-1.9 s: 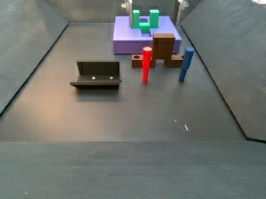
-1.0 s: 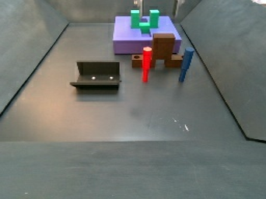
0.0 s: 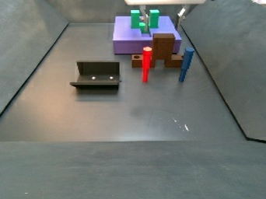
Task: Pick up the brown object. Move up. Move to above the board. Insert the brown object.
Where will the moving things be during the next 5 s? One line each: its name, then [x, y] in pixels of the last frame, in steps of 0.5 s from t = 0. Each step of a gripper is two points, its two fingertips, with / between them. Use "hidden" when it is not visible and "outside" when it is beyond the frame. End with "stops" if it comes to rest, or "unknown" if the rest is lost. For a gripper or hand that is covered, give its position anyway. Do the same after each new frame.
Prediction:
brown T-shaped block: [162, 52] [162, 52] [163, 52] [163, 51] [164, 51] [165, 52] [166, 52] [168, 46] [174, 16] hidden hidden
gripper: [146, 30]/[174, 29] [149, 37]/[177, 37] [150, 45]/[176, 44] [150, 48]/[176, 47] [158, 47]/[169, 47] [158, 47]/[170, 47] [159, 48]/[171, 47] [159, 46]/[171, 46] [166, 10]/[180, 9] outside outside

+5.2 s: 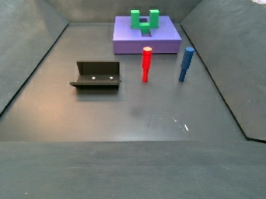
brown T-shaped block: hidden hidden hidden hidden hidden [148, 3] [145, 5] [147, 7] [147, 11] [146, 16] [147, 16]
gripper: outside outside outside outside outside outside outside outside outside [144, 4]/[145, 7] [145, 5]/[146, 8]

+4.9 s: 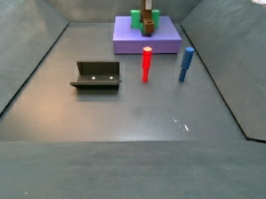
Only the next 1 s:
brown T-shaped block: [147, 16] [146, 18] [145, 21]
gripper: [145, 4]/[146, 7] [144, 6]/[146, 9] [142, 12]/[143, 15]

